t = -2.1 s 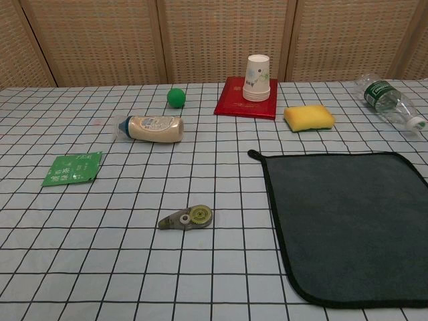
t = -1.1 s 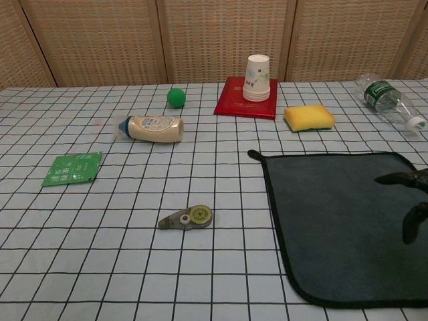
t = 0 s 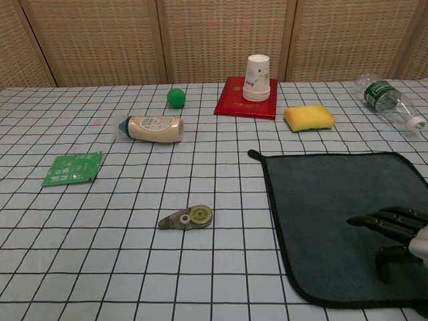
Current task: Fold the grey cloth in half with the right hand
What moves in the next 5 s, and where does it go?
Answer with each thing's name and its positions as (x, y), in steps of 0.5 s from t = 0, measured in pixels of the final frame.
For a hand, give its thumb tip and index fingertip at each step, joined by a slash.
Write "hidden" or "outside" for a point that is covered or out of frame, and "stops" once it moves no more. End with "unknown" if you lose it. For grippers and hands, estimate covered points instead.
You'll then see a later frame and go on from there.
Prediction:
grey cloth with yellow underside: (366, 226) (366, 226) (366, 222) (363, 211) (360, 197) (358, 188) (357, 185) (357, 182) stops
right robot hand: (411, 305)/(386, 282) (403, 292)/(389, 279) (393, 267)/(385, 261) (375, 224)/(368, 217) (355, 188)/(348, 180) (343, 172)/(336, 164) (338, 167)/(332, 159) (340, 160)/(334, 152) (340, 157)/(334, 149) (341, 160)/(328, 134) (344, 163)/(323, 116)

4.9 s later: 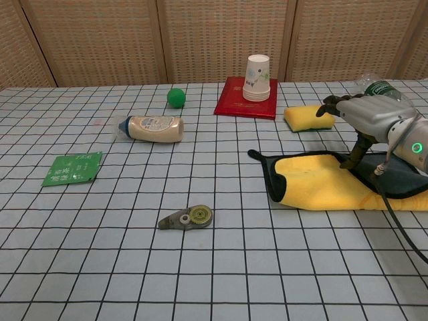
right robot hand: (341, 167)/(318, 116) (369, 161)/(351, 130) (426, 196)/(406, 176) (419, 197)/(404, 180) (410, 193)/(402, 184) (399, 170)/(396, 163) (399, 148)/(397, 140) (408, 148)/(405, 135) (411, 159)/(397, 123) (410, 150)/(397, 104) outside

